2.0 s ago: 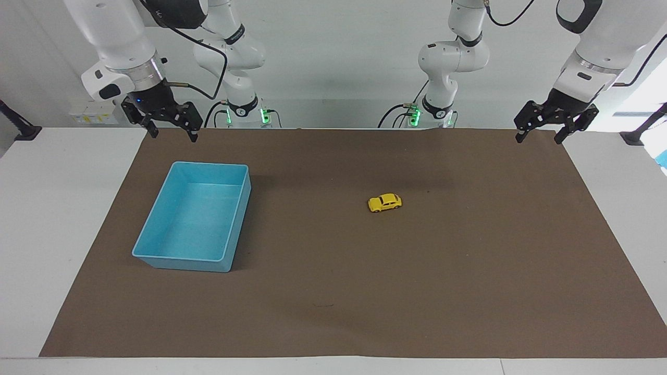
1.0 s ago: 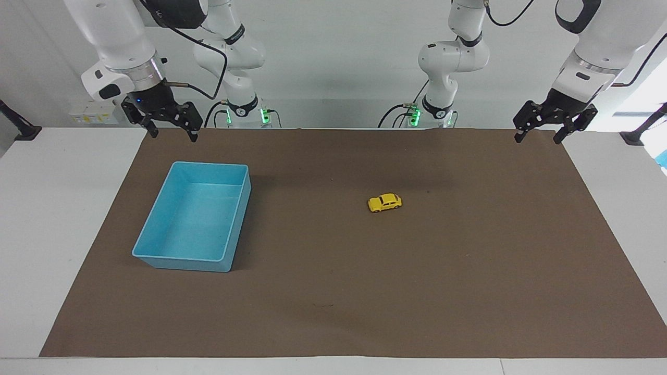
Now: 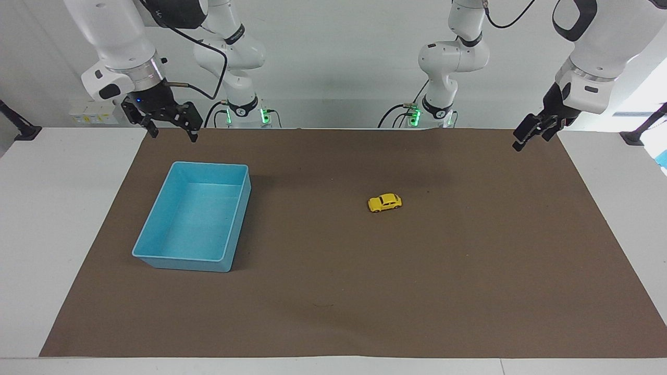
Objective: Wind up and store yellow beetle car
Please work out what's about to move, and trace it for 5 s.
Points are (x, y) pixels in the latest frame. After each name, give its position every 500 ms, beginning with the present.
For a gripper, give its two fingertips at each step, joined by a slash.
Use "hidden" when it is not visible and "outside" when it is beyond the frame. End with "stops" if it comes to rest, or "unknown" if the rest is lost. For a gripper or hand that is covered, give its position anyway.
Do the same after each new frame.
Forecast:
yellow beetle toy car: (385, 203) (385, 203) (385, 203) (385, 203) (385, 203) (385, 203) (385, 203) (385, 203) (384, 202) (384, 202) (398, 200)
robot's left gripper: (519, 148)/(545, 138) (516, 152)/(531, 133) (498, 167)/(495, 141) (471, 184)/(457, 158) (425, 197)/(411, 173) (406, 208)/(391, 186) (400, 213)/(386, 192) (394, 212)/(381, 191) (387, 208)/(381, 196) (387, 207)/(382, 196) (401, 206)/(396, 195)

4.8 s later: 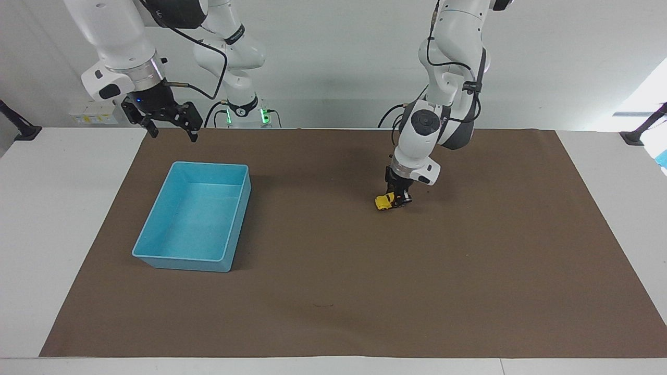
yellow beetle toy car: (392, 201) (411, 199) (417, 199) (406, 202) (338, 219) (258, 242) stops
robot's left gripper: (394, 206)/(389, 196) (415, 205)/(409, 195) (422, 205)/(416, 194) (434, 210)/(420, 186) (439, 210)/(424, 186) (446, 215)/(435, 189) (461, 217)/(457, 192) (477, 214)/(482, 192) (497, 201)/(516, 187) (496, 181)/(526, 178) (504, 147)/(538, 148)
robot's right gripper: (157, 135)/(193, 139) (157, 135)/(193, 139) (157, 135)/(193, 139) (157, 135)/(193, 139) (157, 135)/(193, 139) (147, 134)/(183, 139) (141, 133)/(176, 139) (150, 137)/(186, 141) (176, 158)/(210, 165) (206, 170)/(232, 186) (227, 176)/(243, 200)

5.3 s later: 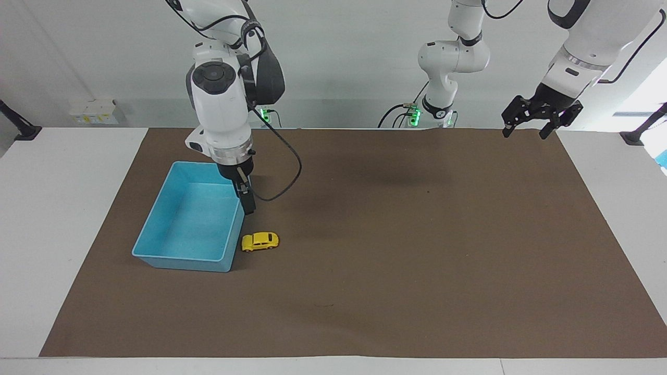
yellow beetle toy car: (260, 242) (260, 242) (260, 242) (260, 242) (260, 240) (267, 231) (256, 216) (234, 211) (223, 205) (213, 192) (199, 193)
robot's right gripper: (239, 187)/(248, 213) (250, 211)/(249, 239) (258, 223)/(259, 250) (258, 225)/(260, 251) (261, 233)/(262, 245) (268, 226)/(270, 238) (264, 207)/(265, 220) (232, 203)/(235, 216) (224, 199)/(232, 210) (216, 180)/(228, 188) (195, 184)/(209, 186)

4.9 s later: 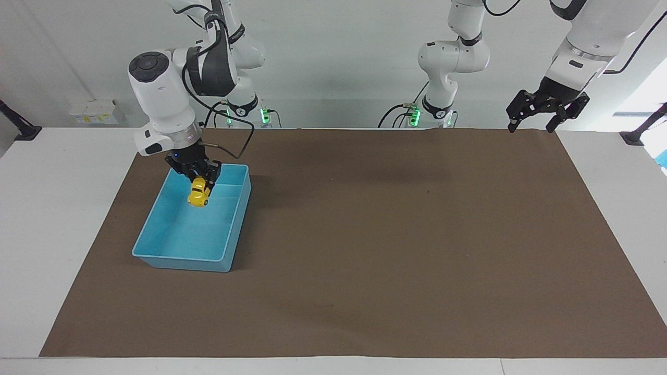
yellow beetle toy car: (199, 192) (197, 198) (201, 210) (203, 215) stops
robot's right gripper: (196, 183)/(210, 186) (192, 192)/(207, 193) (196, 206)/(210, 206) (199, 210)/(213, 211) (197, 212)/(213, 213) (181, 204)/(210, 206) (165, 187)/(197, 191) (146, 155)/(180, 160) (138, 125)/(174, 130) stops

